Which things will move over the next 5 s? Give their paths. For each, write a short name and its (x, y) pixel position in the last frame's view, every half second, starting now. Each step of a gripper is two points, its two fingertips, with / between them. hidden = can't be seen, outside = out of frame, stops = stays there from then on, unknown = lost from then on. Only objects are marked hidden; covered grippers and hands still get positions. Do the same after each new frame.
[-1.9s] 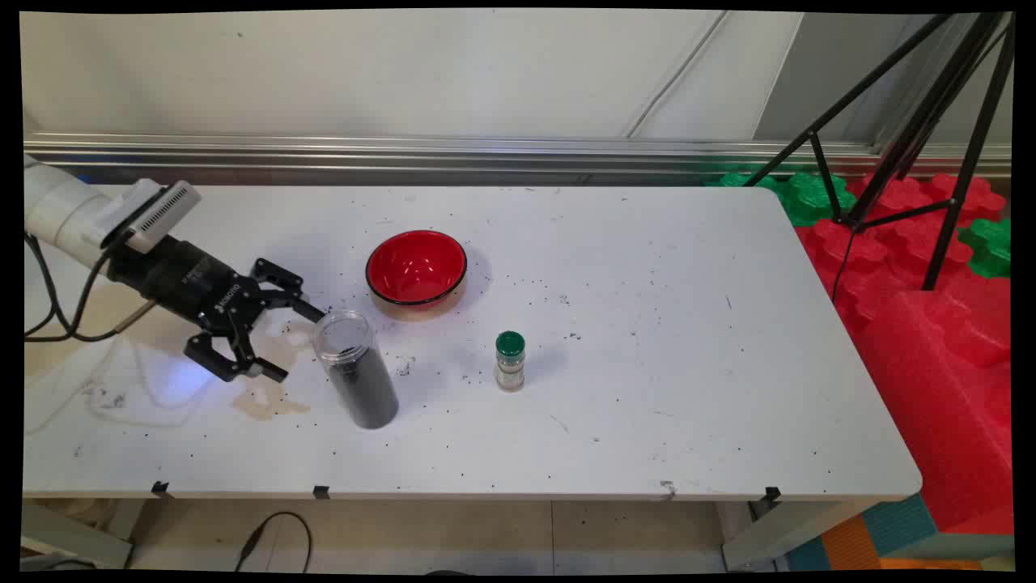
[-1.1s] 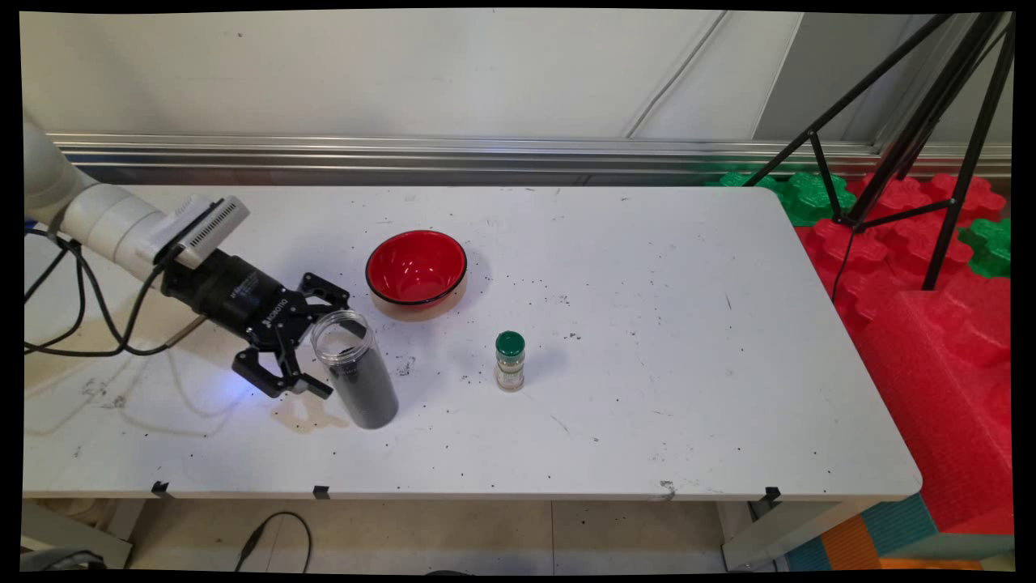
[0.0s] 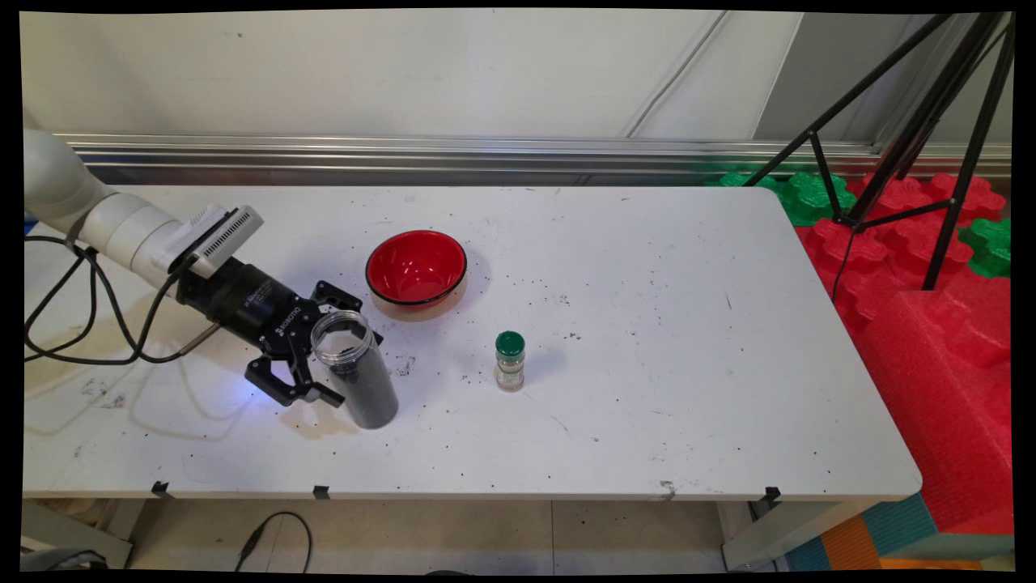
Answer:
clear jar of dark seeds: (358, 371) (356, 375) (365, 354) (374, 331) (388, 302) (404, 265) (418, 224) (429, 182) (428, 144) (420, 120) (412, 118)
black two-finger gripper: (342, 402)/(380, 340) (351, 391)/(379, 351) (362, 370)/(387, 333) (373, 349)/(396, 312) (388, 318)/(408, 283) (407, 279)/(423, 245) (426, 236)/(438, 205) (440, 193)/(448, 164) (441, 155)/(446, 126) (435, 133)/(438, 103) (427, 131)/(430, 99)

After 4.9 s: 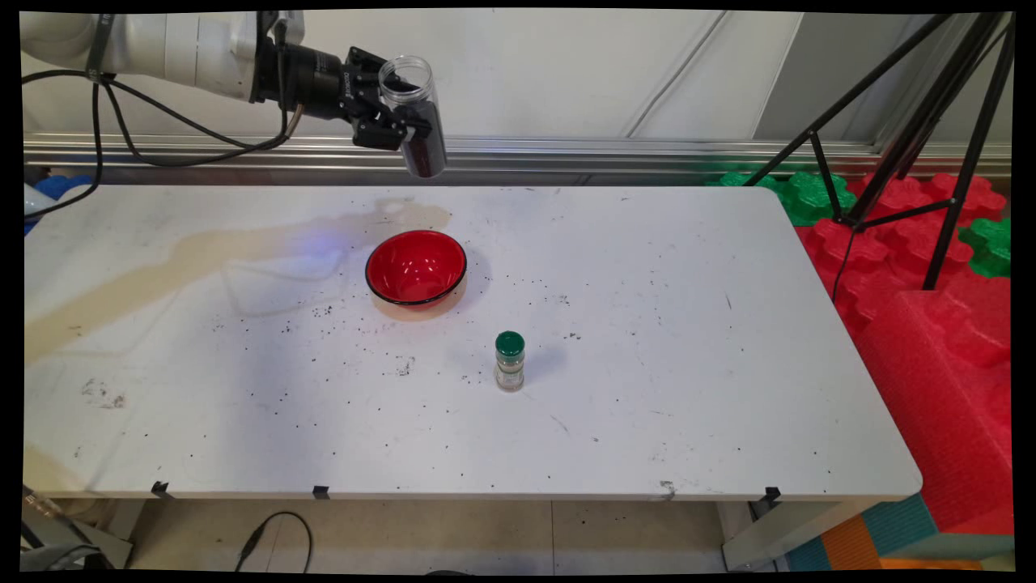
clear jar of dark seeds: (414, 117) (406, 120) (402, 130) (399, 140) (395, 152) (394, 162) (396, 171) (399, 177) (405, 176) (410, 174) (414, 171)
black two-finger gripper: (429, 130)/(432, 99) (421, 137)/(424, 101) (416, 148)/(419, 111) (411, 160)/(415, 122) (406, 172)/(412, 133) (403, 184)/(410, 144) (404, 191)/(413, 154) (408, 194)/(418, 161) (414, 191)/(423, 165) (418, 187)/(429, 168) (422, 184)/(433, 168)

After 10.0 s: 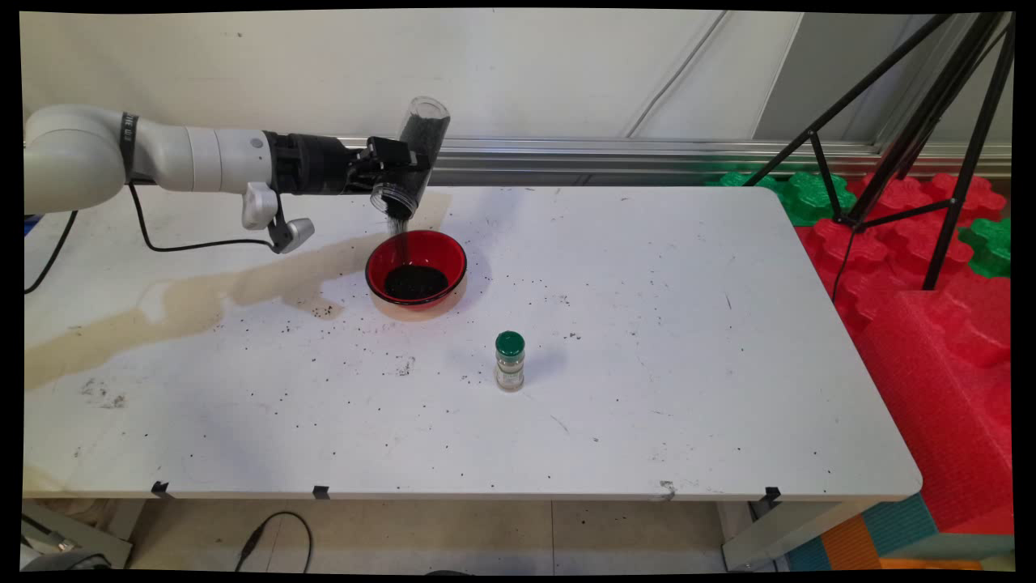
clear jar of dark seeds: (411, 159) (407, 160) (404, 166) (401, 172) (398, 171) (398, 164) (398, 158) (399, 153) (402, 154) (402, 165) (400, 189)
black two-finger gripper: (419, 165)/(427, 167) (415, 174)/(423, 164) (411, 184)/(421, 165) (407, 191)/(419, 166) (405, 192)/(418, 159) (406, 187)/(417, 150) (407, 183)/(416, 141) (410, 179)/(418, 134) (414, 179)/(421, 133) (414, 188)/(423, 143) (414, 212)/(425, 168)

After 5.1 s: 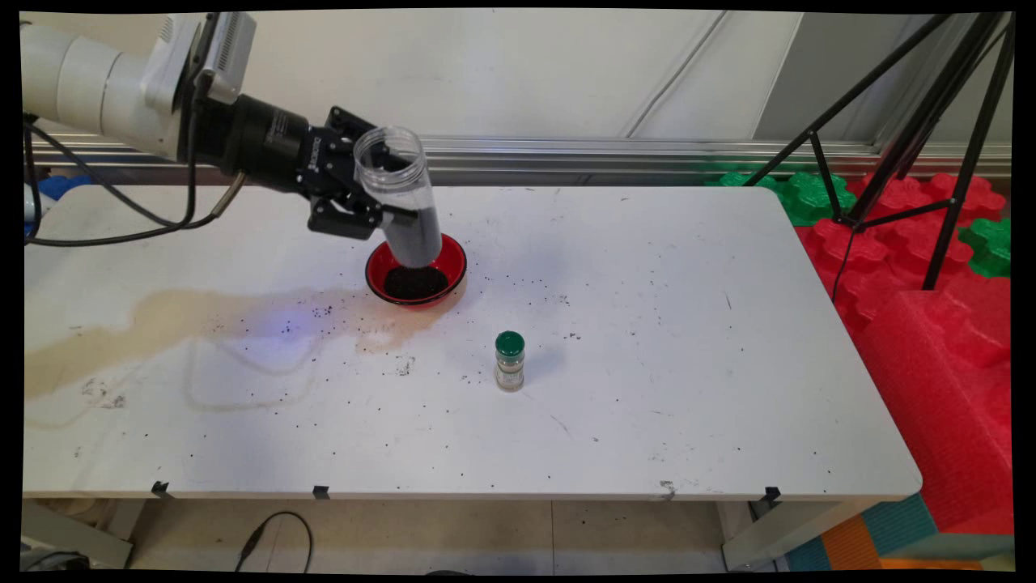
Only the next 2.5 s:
clear jar of dark seeds: (400, 196) (388, 241) (377, 287) (376, 299) (375, 312) (374, 324)
black two-finger gripper: (414, 219)/(426, 175) (401, 264)/(417, 222) (387, 306)/(405, 266) (386, 317)/(404, 278) (385, 328)/(402, 290) (384, 338)/(401, 301)

